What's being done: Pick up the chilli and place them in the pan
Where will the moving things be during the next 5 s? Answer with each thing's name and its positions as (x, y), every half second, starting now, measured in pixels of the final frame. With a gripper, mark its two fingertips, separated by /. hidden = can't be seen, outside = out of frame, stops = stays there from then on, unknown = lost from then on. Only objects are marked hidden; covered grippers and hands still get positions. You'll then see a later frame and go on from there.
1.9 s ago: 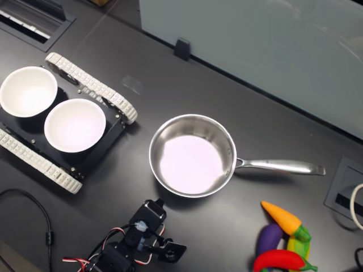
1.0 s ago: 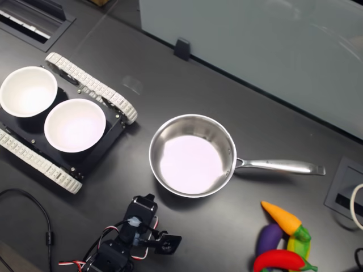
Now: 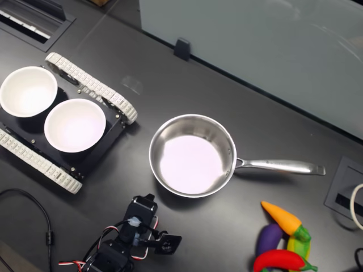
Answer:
black robot gripper: (151, 195)/(150, 198) (149, 199)/(148, 202) (148, 202)/(147, 205) (148, 200)/(147, 203) (148, 197)/(147, 200) (148, 193)/(147, 195) (154, 189)/(153, 192) (171, 191)/(169, 194) (195, 199)/(193, 201) (216, 209)/(214, 211) (242, 226)/(239, 228)

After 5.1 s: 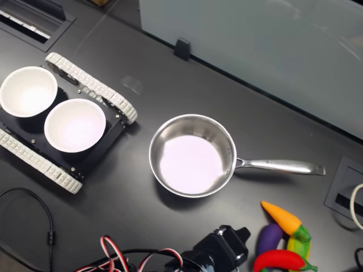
black robot gripper: (247, 230)/(244, 232) (267, 248)/(264, 251) (286, 265)/(282, 270) outside outside outside (299, 256)/(282, 271) (288, 250)/(278, 271) (281, 247)/(275, 271) (279, 248)/(274, 271) (279, 251)/(274, 271)

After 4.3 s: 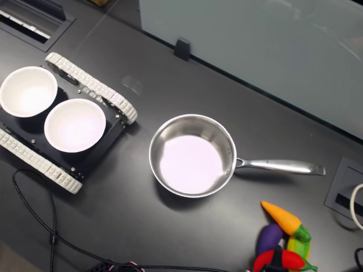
red chilli: (283, 261) (282, 263) (282, 266) (283, 268) (288, 262) (294, 257) (294, 249) (283, 238) (265, 226) (241, 208) (215, 183)
black robot gripper: (279, 246)/(273, 271) (279, 250)/(274, 271) (279, 253)/(275, 271) (281, 255)/(276, 271) (289, 250)/(282, 266) (298, 245)/(288, 262) (299, 237)/(287, 254) (288, 225)/(277, 242) (270, 212)/(259, 229) (243, 192)/(234, 211) (214, 167)/(208, 186)

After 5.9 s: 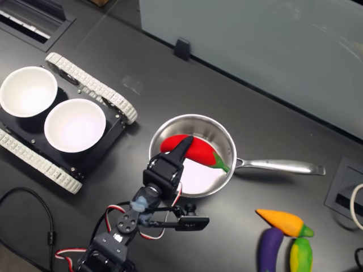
red chilli: (194, 151) (195, 147) (196, 148) (196, 149) (192, 149) (200, 165) (201, 174) stops
black robot gripper: (191, 137)/(187, 155) (195, 134)/(189, 152) (195, 137)/(190, 154) (196, 137)/(190, 155) (192, 137)/(187, 155) (190, 127)/(181, 159) (191, 123)/(179, 162) (187, 134)/(178, 163) (183, 147)/(177, 163) (173, 156)/(170, 166) (167, 165)/(164, 172)

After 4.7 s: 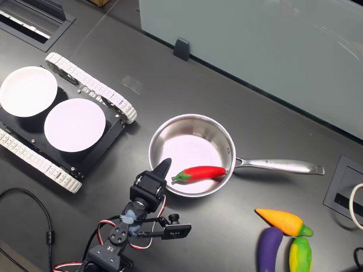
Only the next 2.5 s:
black robot gripper: (170, 159)/(167, 167) (165, 169)/(162, 175) (160, 179)/(158, 183) stops

